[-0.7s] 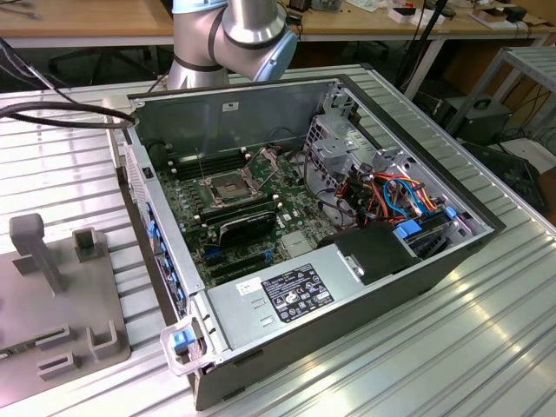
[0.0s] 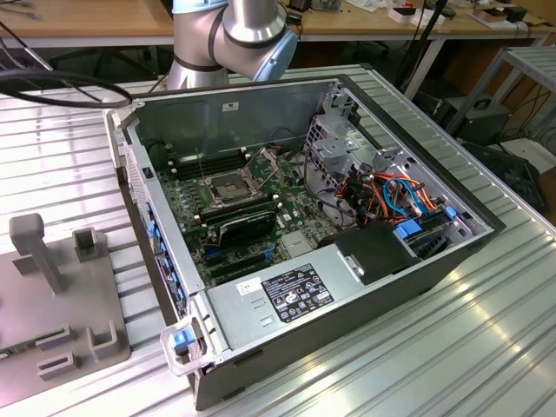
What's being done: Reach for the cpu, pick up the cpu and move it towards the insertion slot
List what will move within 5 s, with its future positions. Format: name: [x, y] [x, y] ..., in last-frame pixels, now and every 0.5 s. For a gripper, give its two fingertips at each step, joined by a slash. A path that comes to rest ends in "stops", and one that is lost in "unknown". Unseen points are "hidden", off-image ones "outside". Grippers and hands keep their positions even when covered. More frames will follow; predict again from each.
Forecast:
gripper: outside outside outside outside outside outside outside outside outside outside [7, 202]/outside

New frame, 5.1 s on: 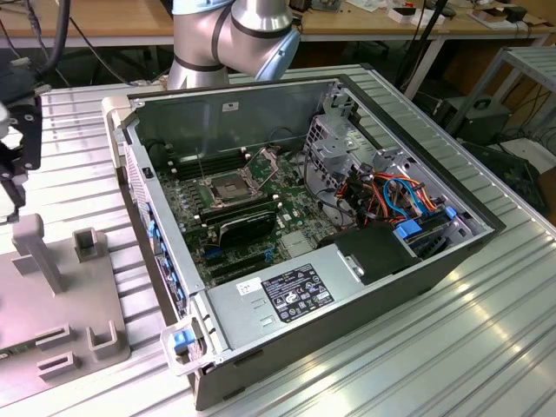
square silver CPU: [0, 204] [23, 199] [47, 193] [76, 187] [104, 182] [129, 176] [155, 171] [180, 165] [197, 161] [215, 156] [233, 151]
gripper: [11, 201]/outside [37, 195]/outside [68, 189]/[15, 198] [96, 184]/[46, 192] [121, 179]/[75, 187] [145, 174]/[101, 181] [173, 168]/[131, 175] [196, 162]/[157, 169] [215, 158]/[178, 164] [232, 153]/[197, 158] [247, 148]/[214, 154]

